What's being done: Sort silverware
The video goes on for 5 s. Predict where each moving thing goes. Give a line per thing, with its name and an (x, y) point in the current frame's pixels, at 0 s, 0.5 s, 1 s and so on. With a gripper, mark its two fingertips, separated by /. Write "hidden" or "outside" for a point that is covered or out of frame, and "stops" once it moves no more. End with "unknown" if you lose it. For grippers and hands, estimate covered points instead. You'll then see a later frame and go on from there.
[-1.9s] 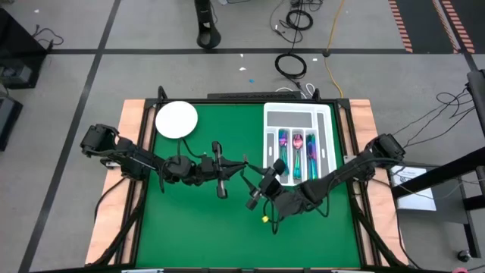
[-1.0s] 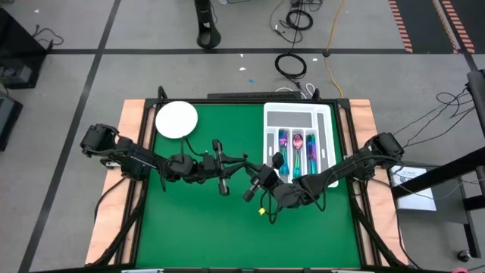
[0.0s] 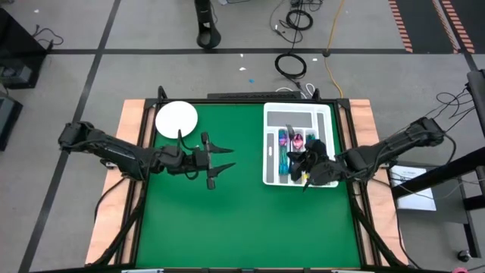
iridescent fork: (292, 145) (291, 146) (289, 148) (286, 151) (285, 153) stops
robot's left gripper: (234, 151)/(236, 163) (217, 136)/(219, 147) (187, 131)/(190, 142) (188, 135)/(189, 147) (195, 140)/(195, 152) (198, 140)/(198, 152) (198, 140)/(198, 152) (198, 140)/(198, 152) (198, 140)/(198, 152) (192, 150)/(190, 163) (203, 158)/(202, 169)
robot's right gripper: (287, 154)/(287, 154) (282, 150)/(282, 150) (285, 154)/(285, 154) (283, 158)/(283, 158) (282, 160)/(282, 160) (282, 160)/(282, 160) (282, 163)/(282, 163) (283, 159)/(283, 159) (281, 158)/(284, 158) (282, 149)/(285, 148) (276, 160)/(276, 155)

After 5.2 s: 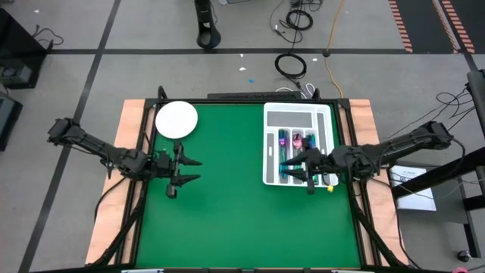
robot's left gripper: (202, 164)/(201, 175) (197, 152)/(198, 163) (195, 143)/(195, 153) (196, 140)/(197, 149) (197, 142)/(198, 150) (197, 142)/(198, 151) (197, 143)/(198, 152) (196, 138)/(198, 147) stops
robot's right gripper: (281, 171)/(280, 165) (293, 168)/(293, 163) (300, 171)/(298, 166) (297, 160)/(298, 156) (298, 156)/(298, 152) (300, 155)/(301, 150) (302, 167)/(302, 162) stops

